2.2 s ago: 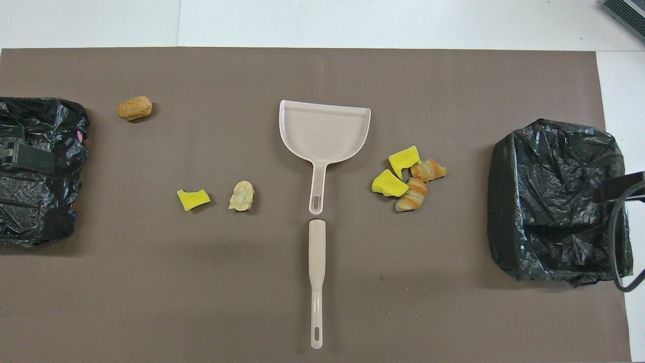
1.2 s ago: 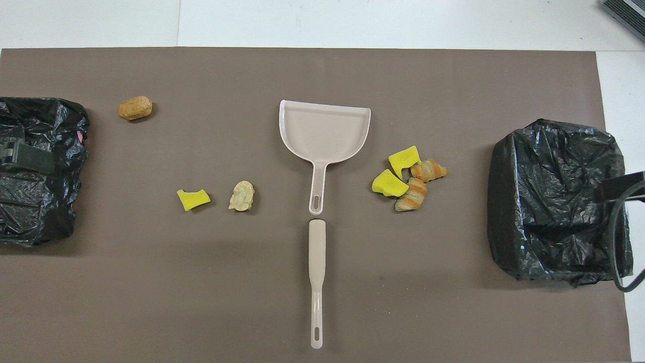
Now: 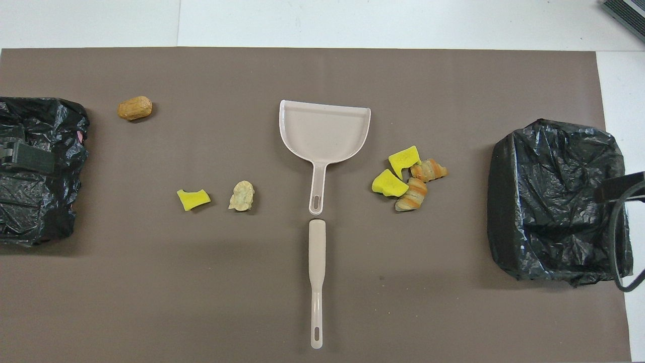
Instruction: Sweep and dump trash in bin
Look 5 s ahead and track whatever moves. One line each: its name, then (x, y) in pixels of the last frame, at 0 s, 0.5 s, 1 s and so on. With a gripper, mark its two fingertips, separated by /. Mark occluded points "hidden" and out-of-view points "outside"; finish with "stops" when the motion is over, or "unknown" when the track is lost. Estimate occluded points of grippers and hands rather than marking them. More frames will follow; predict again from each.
beige hand brush: (316, 282) (316, 282) (316, 282) (316, 282) (316, 282) (316, 282) (316, 282) (316, 282) (315, 282) (305, 285) (279, 286)
robot's left gripper: (53, 170)/outside (53, 170)/outside (55, 171)/outside (116, 177)/(62, 174) (200, 204)/(155, 196) (257, 245)/(218, 234) (315, 282)/(277, 271) (334, 299)/(300, 289) (318, 298)/(306, 296) (303, 308)/(293, 306) (271, 305)/(260, 304)
robot's right gripper: outside/(599, 196) outside/(601, 198) outside/(601, 199) outside/(594, 195) (609, 177)/(556, 182) (506, 157)/(462, 160) (435, 160)/(396, 155) (388, 177)/(349, 168) (353, 179)/(315, 172) (341, 183)/(303, 179) (337, 183)/(300, 179)

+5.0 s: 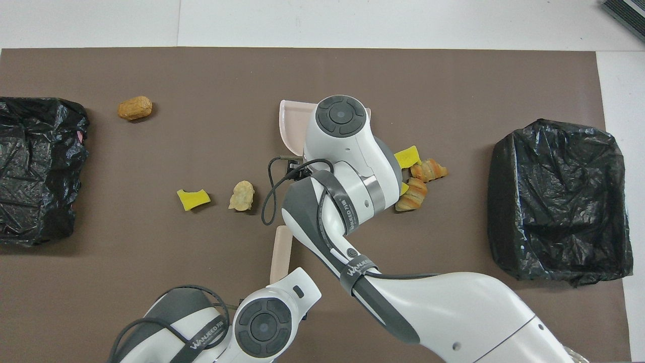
beige dustpan: (324, 141) (324, 141) (320, 142) (309, 139) (315, 131) (329, 138) (328, 168) (321, 190) (313, 208) (311, 211) (315, 220)
beige hand brush: (278, 286) (231, 257) (181, 216) (128, 158) (90, 120) (91, 115) (127, 148) (168, 179) (188, 191) (183, 189) (194, 199)
brown oval bread roll: (135, 108) (135, 108) (135, 108) (135, 108) (135, 108) (140, 112) (162, 127) (209, 155) (232, 172) (237, 175) (237, 175)
yellow sponge scrap: (193, 199) (193, 199) (193, 199) (193, 199) (193, 199) (193, 199) (193, 199) (193, 199) (210, 208) (214, 210) (219, 213)
robot's left gripper: (270, 305)/(259, 304) (234, 276)/(222, 276) (184, 231)/(172, 230) (130, 172)/(118, 170) (77, 135)/(65, 132) (85, 128)/(73, 124) (125, 162)/(115, 158) (166, 196)/(158, 192) (191, 211)/(182, 207) (179, 201)/(168, 200) (195, 216)/(185, 215)
robot's right gripper: (337, 182)/(300, 179) (331, 186)/(302, 183) (321, 188)/(308, 187) (317, 186)/(306, 186) (339, 176)/(328, 181) (383, 169)/(374, 178) (385, 188)/(378, 199) (377, 210)/(372, 221) (367, 223)/(363, 235) (368, 224)/(364, 236) (373, 232)/(369, 244)

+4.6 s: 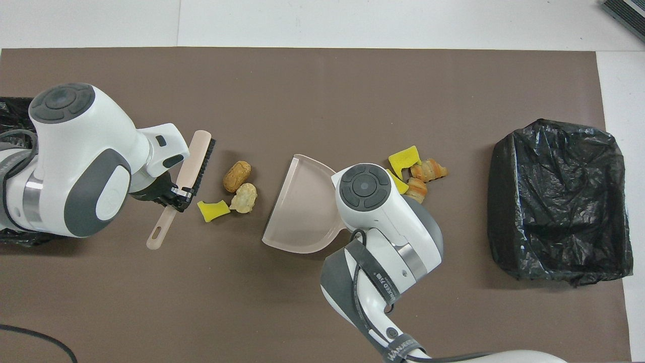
beige dustpan: (311, 211) (315, 222) (313, 224) (313, 224) (310, 227) stops
beige hand brush: (181, 188) (196, 202) (227, 211) (265, 230) (257, 239) (236, 245) (237, 250) (264, 242) (271, 225) (228, 227) (211, 241)
brown oval bread roll: (237, 175) (237, 175) (256, 177) (310, 202) (329, 213) stops
yellow sponge scrap: (214, 210) (221, 214) (243, 235) hidden (254, 239) (250, 240) (249, 241) hidden (273, 247) stops
small croissant piece: (243, 198) (247, 199) (261, 205) (301, 224) (316, 234) (316, 236) stops
robot's left gripper: (179, 204)/(168, 203) (203, 218)/(193, 217) (256, 240)/(247, 238) (292, 262)/(282, 258) (258, 244)/(247, 243) (235, 262)/(225, 262) (246, 265)/(235, 265) (290, 266)/(280, 266) (283, 226)/(272, 228) (230, 242)/(219, 244) (220, 257)/(209, 260)

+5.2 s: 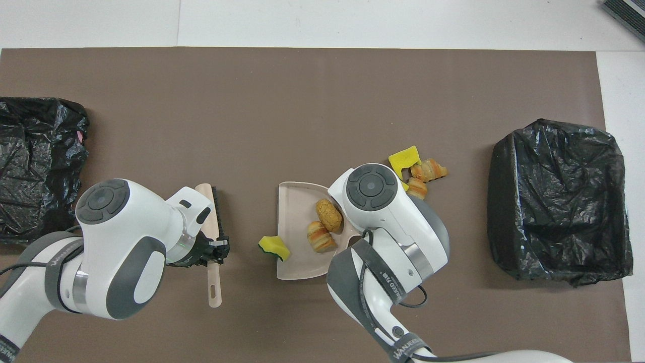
beige dustpan: (313, 230) (313, 230) (314, 230) (316, 228) (325, 221) (350, 203) (445, 170) (549, 162) (621, 174) (642, 179) (644, 181)
beige hand brush: (211, 244) (246, 255) (280, 255) (253, 243) (235, 241) (233, 246) (268, 277) (283, 292) stops
brown oval bread roll: (329, 215) (329, 215) (329, 215) (331, 213) (340, 206) (365, 190) (461, 161) (568, 158) (643, 169) (644, 173) (622, 174)
yellow sponge scrap: (273, 247) (278, 247) (302, 246) (299, 256) (304, 252) (324, 233) (407, 198) (505, 188) (579, 195) (601, 201) (580, 200)
small croissant piece: (321, 237) (321, 237) (323, 237) (324, 236) (332, 228) (354, 212) (442, 182) (541, 177) (617, 187) (632, 192) (613, 199)
robot's left gripper: (220, 257)/(209, 260) (262, 271)/(252, 272) (290, 271)/(279, 271) (255, 253)/(245, 255) (241, 256)/(230, 258) (255, 268)/(244, 270) (289, 299)/(279, 301) (294, 306)/(284, 308) (297, 286)/(269, 293) (278, 235)/(237, 244) (225, 186)/(178, 195)
robot's right gripper: (372, 223)/(372, 236) (372, 223)/(372, 236) (372, 223)/(372, 236) (373, 223)/(373, 236) (385, 216)/(384, 228) (437, 199)/(434, 212) (518, 184)/(514, 198) (615, 191)/(608, 204) outside outside outside

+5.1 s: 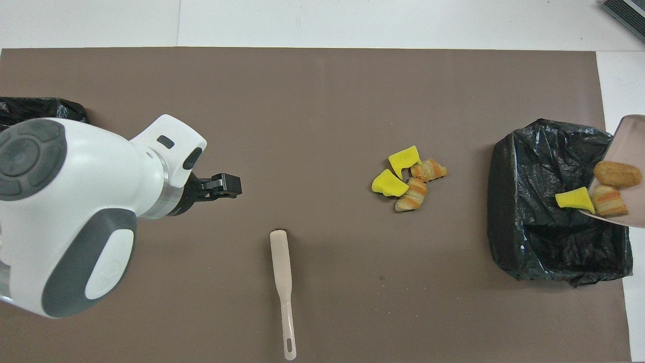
beige dustpan: (644, 181) (644, 177) (644, 159) (644, 154) (642, 148) (627, 140) (546, 131) (447, 125) (406, 126) (313, 129) (299, 134)
brown oval bread roll: (618, 174) (566, 157) (564, 157) (564, 157) (564, 157) (564, 157) hidden hidden hidden (564, 157) (564, 157)
yellow sponge scrap: (575, 200) (589, 195) (578, 188) (577, 186) (579, 188) (579, 188) (579, 188) hidden hidden (579, 188) (579, 188)
small croissant piece: (609, 201) (624, 197) (610, 180) (599, 163) (591, 153) hidden hidden hidden hidden (591, 153) (591, 153)
robot's left gripper: (214, 178)/(166, 188) (141, 158)/(91, 164) (88, 168)/(33, 166) (85, 186)/(30, 183) stops
robot's right gripper: outside outside outside outside outside outside (577, 166)/(564, 179) (448, 184)/(434, 189) (363, 178)/(350, 180) (311, 177)/(298, 177) (294, 185)/(282, 184)

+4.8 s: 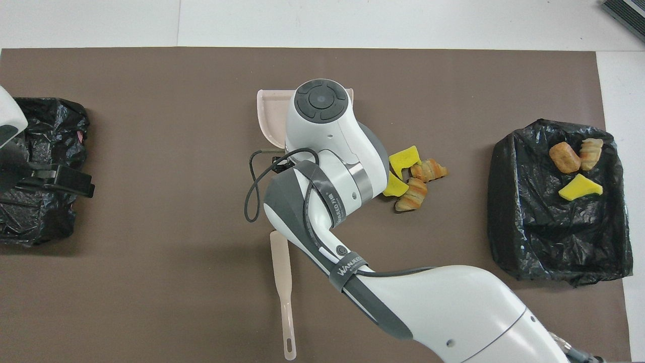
beige dustpan: (304, 131) (292, 138) (286, 141) (286, 141) (286, 141) (286, 141) (286, 141) (286, 141) (286, 140) (275, 130) (255, 114)
robot's left gripper: (87, 190)/(32, 187) (87, 190)/(32, 187) (91, 186)/(36, 183) (127, 164)/(76, 162) (181, 158)/(136, 155) (246, 162)/(206, 159) (289, 174)/(251, 172) (302, 189)/(265, 187) (293, 187)/(275, 186) (277, 176)/(264, 176) (235, 163)/(222, 160)
robot's right gripper: (298, 181)/(285, 181) (292, 187)/(280, 187) (294, 186)/(277, 186) (309, 187)/(270, 191) (330, 228)/(287, 235) (332, 292)/(289, 304) (314, 316)/(274, 331) (309, 330)/(271, 343) (310, 328)/(273, 339) (295, 332)/(284, 335) (290, 333)/(287, 334)

